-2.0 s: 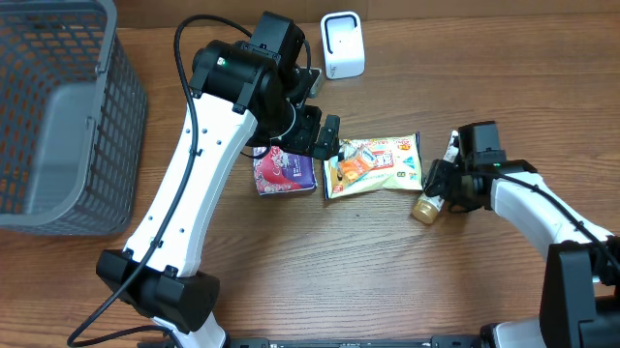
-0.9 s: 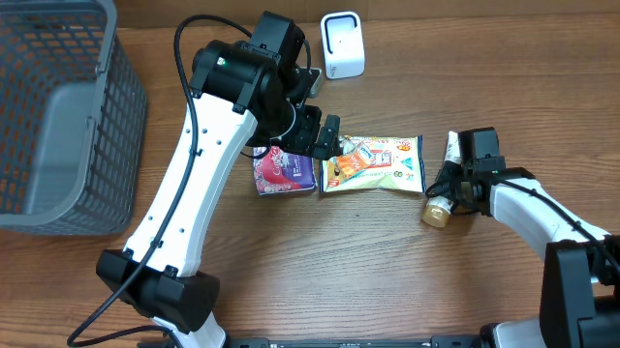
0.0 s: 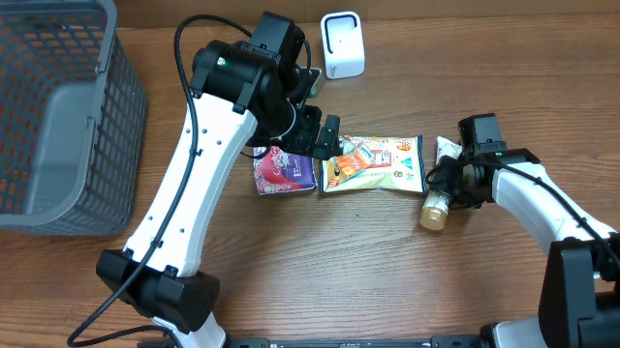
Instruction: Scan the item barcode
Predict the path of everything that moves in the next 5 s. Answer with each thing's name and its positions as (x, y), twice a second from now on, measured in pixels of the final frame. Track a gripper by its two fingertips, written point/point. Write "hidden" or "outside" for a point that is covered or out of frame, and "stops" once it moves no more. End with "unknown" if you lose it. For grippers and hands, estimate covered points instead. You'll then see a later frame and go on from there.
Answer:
white tube with gold cap: (442, 183) (439, 125) (423, 43) (393, 49) (363, 55) (347, 43) (343, 32) (340, 32) (347, 34) stops
robot's right gripper: (438, 187)/(442, 188) (444, 118)/(447, 119) (412, 43)/(415, 44) (364, 47)/(367, 48) (348, 65)/(351, 66) (338, 51)/(341, 51) (339, 3)/(342, 3) (337, 33)/(340, 33) (343, 37)/(346, 38) (339, 38)/(341, 39) (335, 39)/(337, 41)

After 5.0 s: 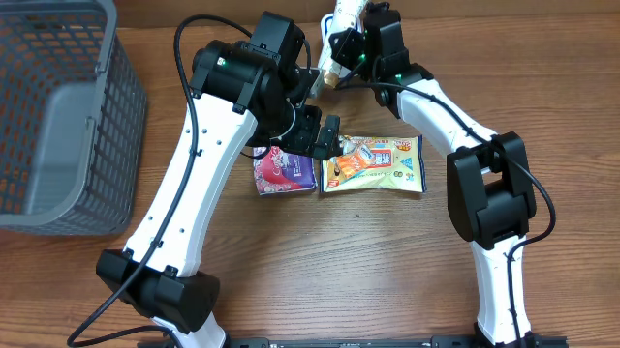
white tube with gold cap: (343, 37) (384, 31) (489, 32) hidden hidden hidden hidden hidden hidden hidden hidden
small orange packet: (355, 161) (355, 161) (355, 161) (355, 161) (355, 161) (355, 161) (355, 161) (355, 161) (355, 161) (367, 162) (378, 162)
pale yellow pack with blue edges: (373, 164) (373, 164) (373, 164) (373, 164) (373, 164) (373, 164) (373, 164) (373, 164) (373, 164) (379, 166) (386, 167)
robot's right gripper: (335, 39)/(337, 41) (363, 38)/(365, 39) (488, 38)/(489, 41) outside outside outside outside (456, 68)/(488, 89) (360, 136)/(381, 137) (357, 155)/(375, 154) (388, 151)/(402, 151)

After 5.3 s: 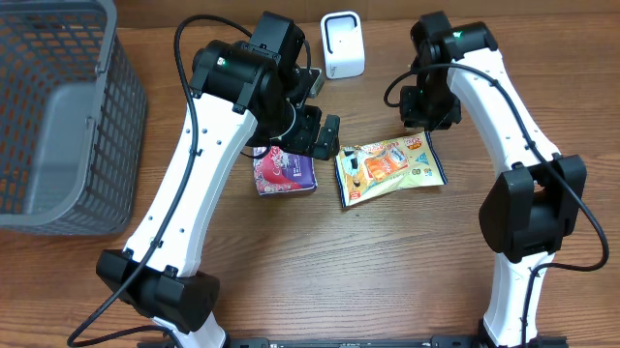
small orange packet: (386, 162) (380, 154) (373, 143) (368, 134) (369, 130) (371, 127) (374, 123) (366, 122) (373, 126) (388, 139) (403, 152)
pale yellow pack with blue edges: (389, 168) (386, 160) (382, 151) (379, 143) (381, 140) (382, 138) (388, 133) (392, 130) (392, 130) (396, 130) (399, 130)
robot's right gripper: (408, 129)/(424, 130) (389, 160)/(403, 164) (384, 165)/(398, 170) (369, 130)/(387, 137) (365, 140)/(379, 149) (365, 134)/(376, 143) (383, 132)/(383, 132) (365, 121)/(365, 121) (389, 143)/(389, 143) (400, 164)/(401, 164) (419, 169)/(427, 170)

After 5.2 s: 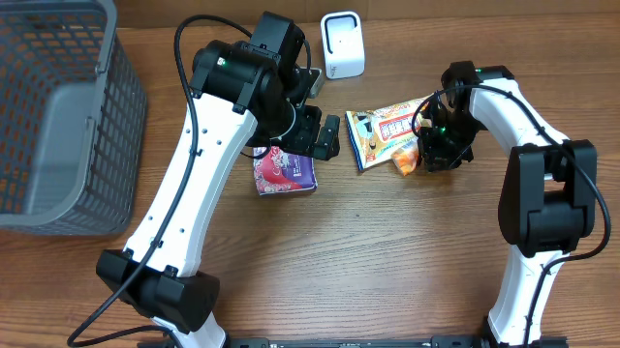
robot's right gripper: (419, 170)/(429, 171) (411, 166)/(424, 168) (423, 168)/(429, 170) (453, 138)/(485, 160) (419, 164)/(438, 190) (420, 163)/(429, 179) (410, 165)/(419, 180) (415, 158)/(424, 173) (416, 158)/(422, 172) (419, 159)/(420, 163) (418, 159)/(418, 159)

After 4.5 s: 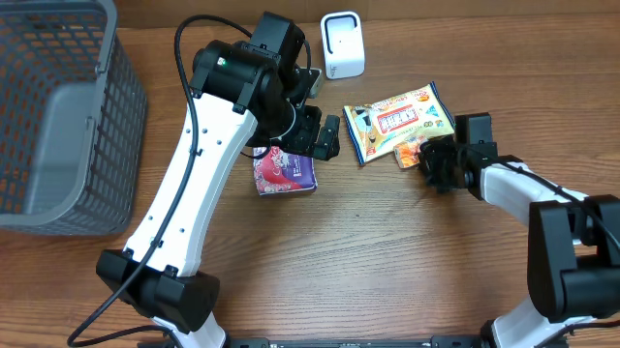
small orange packet: (412, 152) (405, 149) (398, 147) (389, 147) (388, 96) (387, 45) (386, 5) hidden hidden hidden hidden
robot's right gripper: (419, 159)/(420, 163) (418, 159)/(418, 159) (402, 140)/(402, 140) (397, 147)/(397, 147) (398, 123)/(398, 123) (419, 28)/(419, 28) outside (362, 15)/(362, 15) (358, 27)/(358, 27) (358, 31)/(358, 30) (389, 19)/(389, 19)

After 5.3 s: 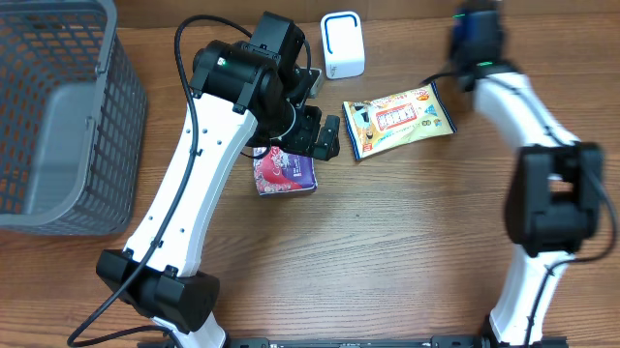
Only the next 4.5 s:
small orange packet: hidden (599, 122) hidden (616, 177) hidden hidden hidden hidden hidden hidden
robot's right gripper: (493, 33)/(493, 33) outside outside outside outside (605, 101)/outside (484, 73)/(506, 89) (414, 99)/(427, 102) (424, 159)/(427, 160) (402, 112)/(408, 114)

